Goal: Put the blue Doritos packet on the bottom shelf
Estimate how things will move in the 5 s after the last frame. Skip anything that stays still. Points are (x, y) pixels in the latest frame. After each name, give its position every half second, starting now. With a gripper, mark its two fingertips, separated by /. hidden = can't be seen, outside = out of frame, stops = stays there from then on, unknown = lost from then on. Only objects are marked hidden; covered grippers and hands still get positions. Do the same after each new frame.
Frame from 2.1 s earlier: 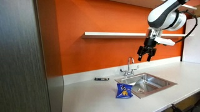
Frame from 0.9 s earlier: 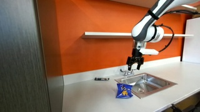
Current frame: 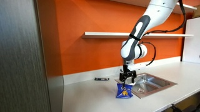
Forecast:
blue Doritos packet: (124, 91) (124, 91) (124, 91) (124, 91) (125, 90) (124, 90) (123, 87) (122, 80) (122, 69) (122, 56) (120, 42)
gripper: (132, 83)/(124, 86) (132, 86)/(124, 89) (132, 89)/(124, 92) (131, 91)/(123, 93) (127, 93)/(124, 94) (126, 93)/(125, 93) (124, 91)/(124, 91) (123, 83)/(122, 83) (124, 74)/(124, 74) (123, 59)/(123, 59) (121, 46)/(121, 46)

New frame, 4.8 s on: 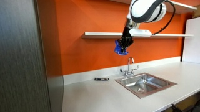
blue Doritos packet: (121, 48) (119, 33) (118, 25) (116, 19) (112, 22) (110, 25) (109, 28) (108, 31) stops
gripper: (122, 51)/(122, 51) (120, 35)/(119, 35) (119, 24)/(119, 24) (118, 22)/(117, 22) (113, 25)/(113, 25) (111, 28)/(111, 28) (110, 30)/(109, 30) (112, 31)/(108, 31) (114, 29)/(107, 30) (114, 26)/(106, 27) (117, 22)/(109, 24)

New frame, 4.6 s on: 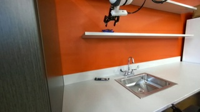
gripper: (114, 26)/(107, 27) (118, 22)/(109, 23) (125, 23)/(115, 24) (133, 38)/(123, 39) (136, 54)/(127, 56) (138, 67)/(129, 69) (138, 72)/(128, 74) stops

